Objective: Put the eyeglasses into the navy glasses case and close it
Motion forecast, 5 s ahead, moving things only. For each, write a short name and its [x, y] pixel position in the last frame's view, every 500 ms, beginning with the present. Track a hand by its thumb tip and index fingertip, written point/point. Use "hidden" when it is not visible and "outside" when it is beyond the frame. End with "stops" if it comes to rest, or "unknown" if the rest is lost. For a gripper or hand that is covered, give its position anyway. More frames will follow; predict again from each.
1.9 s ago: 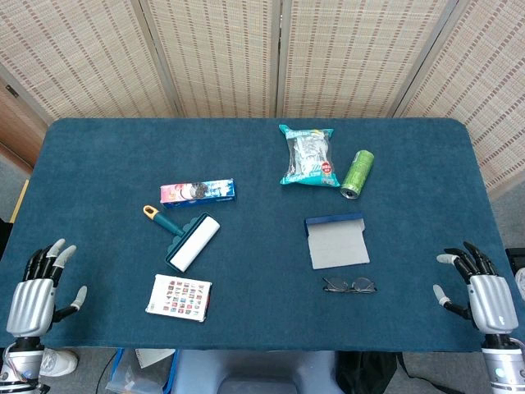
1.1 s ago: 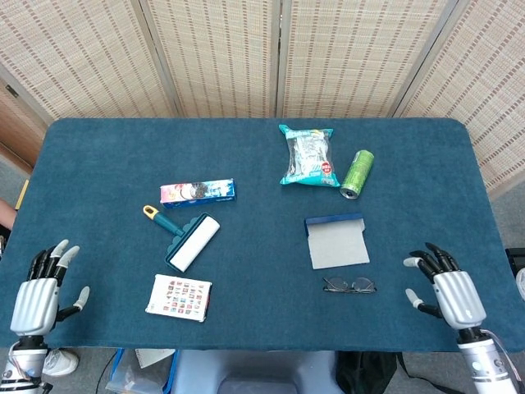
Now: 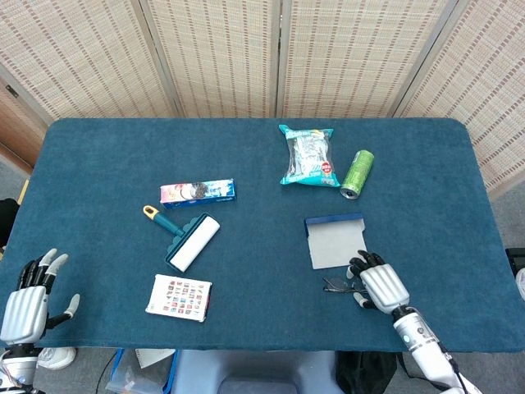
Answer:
thin-framed eyeglasses: [349, 286] [349, 286] [350, 285] [351, 267] [344, 248] [337, 242] [336, 242] [336, 242] [334, 236] [332, 228] [333, 225]
left robot hand: [78, 295]/[66, 255] [75, 296]/[64, 256] [73, 297]/[61, 258] [75, 298]/[63, 258] [76, 298]/[64, 259] [77, 298]/[65, 259] [75, 299]/[63, 259] [72, 300]/[61, 261] [68, 302]/[55, 263] stops
right robot hand: [355, 294]/[349, 276] [351, 291]/[347, 279] [351, 286]/[349, 278] [355, 269]/[352, 260] [348, 251]/[346, 240] [342, 243]/[334, 216] [340, 241]/[328, 200] [339, 245]/[325, 204] [333, 238]/[321, 195] [331, 230]/[319, 187] [333, 226]/[324, 182]

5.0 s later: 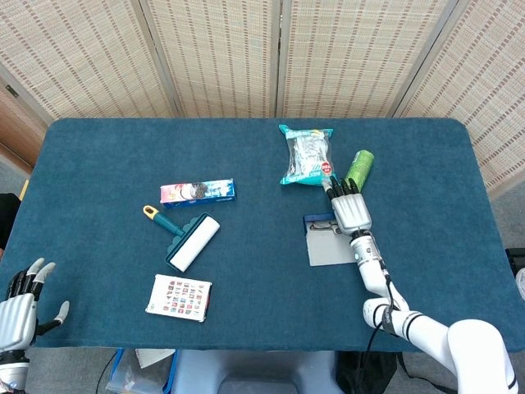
thin-framed eyeglasses: [333, 225] [333, 225] [333, 225] [333, 225] [333, 225] [331, 222] [325, 213] [324, 213] [324, 213] [324, 218] [337, 245]
navy glasses case: [335, 239] [335, 239] [335, 239] [335, 239] [335, 239] [333, 236] [326, 224] [325, 221] [325, 220] [325, 225] [339, 252]
left robot hand: [66, 302]/[54, 263] [69, 301]/[55, 262] [73, 299]/[61, 260] stops
right robot hand: [333, 226]/[324, 182] [337, 230]/[327, 186] [355, 256]/[345, 211] [357, 265]/[345, 221] [356, 265]/[345, 221] [353, 262]/[341, 217] [345, 246]/[335, 205] [327, 241]/[324, 220] [324, 238]/[322, 220] [325, 244]/[322, 226] [346, 271]/[343, 254]

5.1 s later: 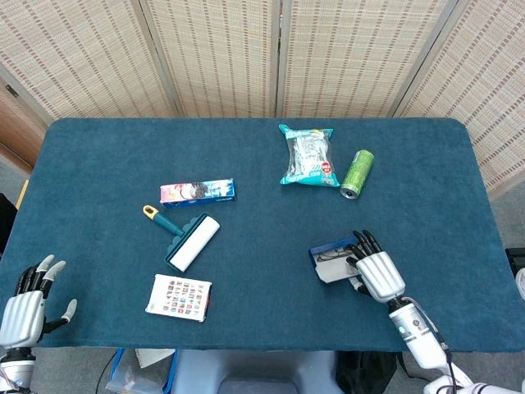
thin-framed eyeglasses: [340, 251] [349, 250] [352, 237] [354, 217] hidden hidden hidden hidden hidden hidden hidden
navy glasses case: [342, 259] [349, 254] [352, 237] [354, 218] [354, 216] [356, 213] [357, 213] [358, 213] [358, 213] [358, 213] [352, 215]
left robot hand: [75, 300]/[65, 262] [75, 301]/[65, 263] [74, 302]/[63, 263] [69, 305]/[58, 266] [66, 305]/[56, 268] [63, 308]/[52, 269] stops
right robot hand: [351, 277]/[348, 260] [355, 270]/[354, 254] [355, 250]/[355, 234] [355, 231]/[356, 214] [358, 212]/[356, 190] [360, 207]/[356, 180] [358, 210]/[356, 182] [358, 224]/[355, 191] [362, 229]/[352, 194] [359, 227]/[347, 194] [353, 229]/[341, 198]

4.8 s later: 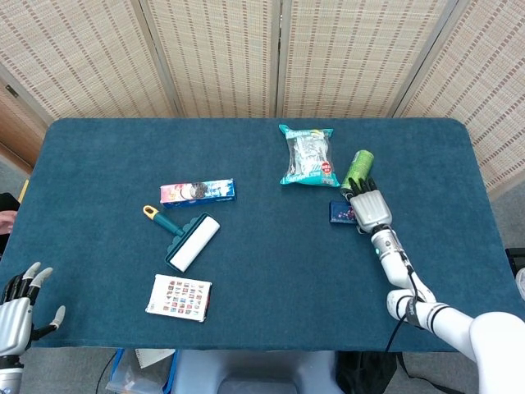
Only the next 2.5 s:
navy glasses case: [358, 213] [345, 218] [322, 228] [308, 233] stops
left robot hand: [63, 307]/[52, 268] [63, 308]/[52, 269] [63, 306]/[51, 268] [67, 301]/[56, 262] [73, 288]/[63, 249] [73, 280]/[60, 241]
right robot hand: [358, 227]/[345, 195] [345, 232]/[334, 203] [332, 239]/[314, 201] [354, 244]/[341, 203] [418, 261]/[418, 222] [445, 286]/[449, 247]

